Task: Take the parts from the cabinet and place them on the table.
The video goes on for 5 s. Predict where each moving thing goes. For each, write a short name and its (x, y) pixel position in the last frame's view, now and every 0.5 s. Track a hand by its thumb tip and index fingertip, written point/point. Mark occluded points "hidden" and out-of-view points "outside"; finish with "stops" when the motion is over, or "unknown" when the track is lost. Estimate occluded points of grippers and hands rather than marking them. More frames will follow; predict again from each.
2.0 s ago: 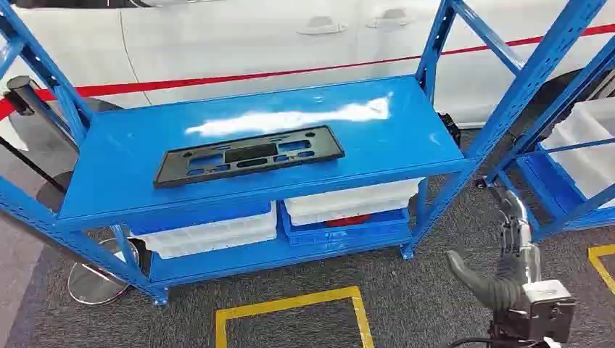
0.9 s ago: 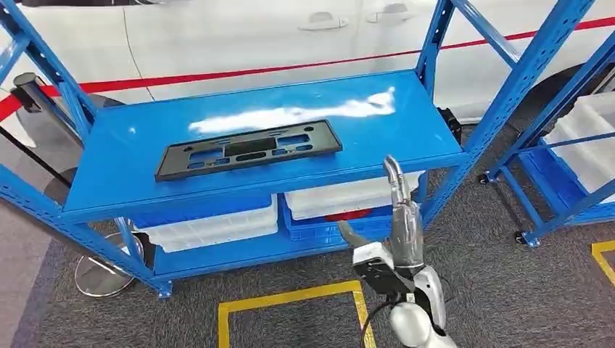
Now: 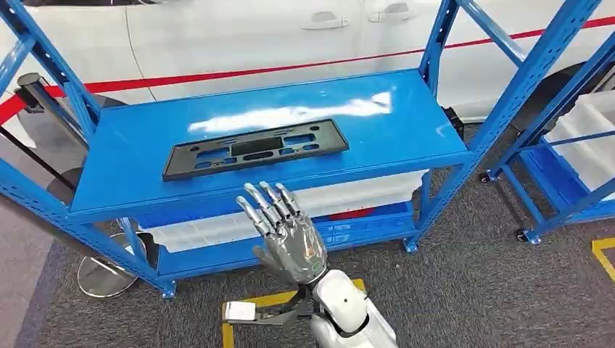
black plastic license plate holder: (256, 149) (271, 156) (264, 172) (273, 186) (269, 203) (274, 204) (279, 202) (274, 96) (373, 79) (386, 111) (385, 164)
right robot hand: (256, 250)/(239, 199) (244, 260)/(220, 210) (254, 248)/(230, 197) (261, 241)/(236, 193) (269, 235)/(246, 187) (284, 230)/(271, 199) (288, 227)/(278, 202) (276, 139)/(294, 125) (352, 132)/(377, 126) (363, 168)/(386, 163) (371, 213)/(392, 208)

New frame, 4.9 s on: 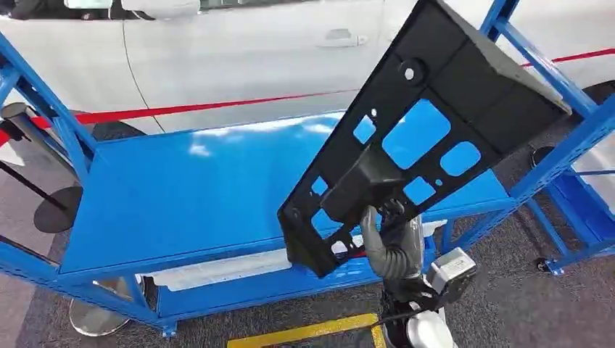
black plastic license plate holder: (384, 161) (385, 177) (399, 178) (412, 180) (423, 184) (448, 196) (468, 199) (475, 192) (465, 184) (466, 182) (459, 190)
right robot hand: (370, 209)/(391, 204) (373, 229)/(396, 223) (385, 230)/(408, 225) (397, 232)/(420, 227) (409, 234)/(431, 230) (434, 243)/(458, 241) (452, 247)/(475, 246) (457, 242)/(480, 241) (449, 235)/(472, 233) (449, 232)/(473, 230) (443, 241)/(468, 237)

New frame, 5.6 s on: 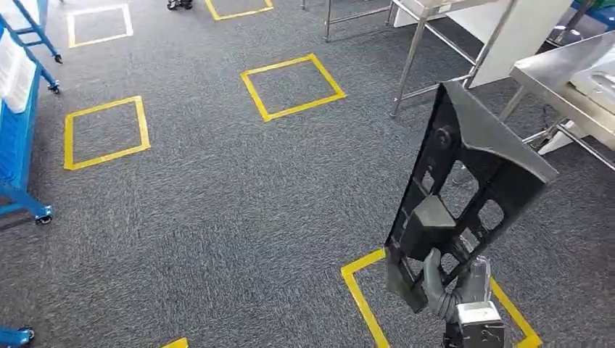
black plastic license plate holder: (452, 200) (461, 204) (456, 202) (439, 202) (425, 202) (423, 200) (430, 198) (468, 149) (482, 94) (407, 73) (337, 71)
right robot hand: (434, 252)/(462, 246) (443, 255)/(470, 249) (438, 254)/(465, 247) (423, 253)/(449, 243) (411, 253)/(437, 241) (411, 250)/(437, 237) (420, 245)/(444, 234) (461, 191)/(485, 181) (480, 129)/(504, 115) (413, 94)/(431, 73) (347, 84)/(353, 58)

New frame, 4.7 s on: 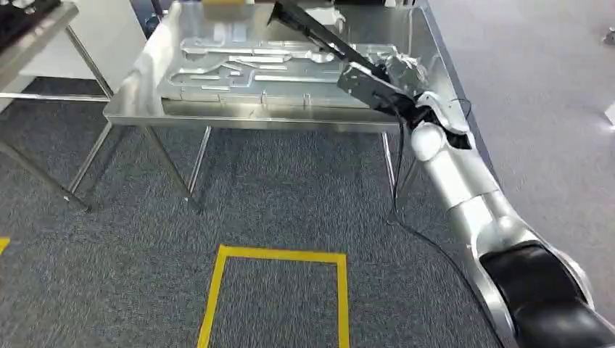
black plastic license plate holder: (365, 67) (318, 73) (300, 78) (302, 83) (308, 87) (314, 106) (317, 144) (315, 138) (313, 131) (312, 123) (318, 110)
right robot hand: (375, 82)/(389, 58) (328, 85)/(329, 59) (308, 87)/(305, 60) (310, 91)/(306, 62) (316, 96)/(312, 67) (321, 98)/(321, 63) (322, 94)/(332, 49) (367, 92)/(390, 48) (412, 90)/(447, 47) (451, 99)/(494, 57) (468, 153)/(501, 113)

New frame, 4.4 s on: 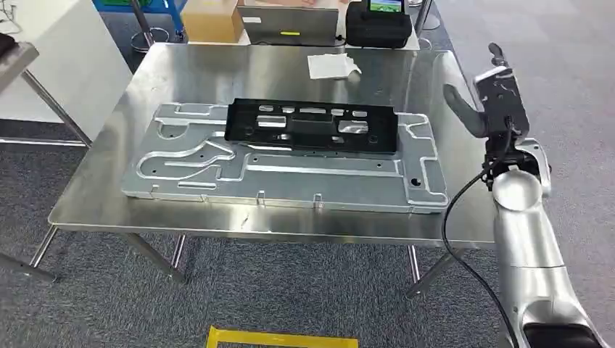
black plastic license plate holder: (311, 126) (317, 113) (323, 100) (358, 86) (400, 73) (439, 73) (487, 81) (545, 97) (593, 112) (610, 118) hidden
right robot hand: (448, 88)/(493, 46) (465, 143)/(500, 102) (482, 197)/(506, 157) (468, 211)/(492, 172) (446, 216)/(473, 178) (416, 268)/(449, 250) outside outside outside outside outside

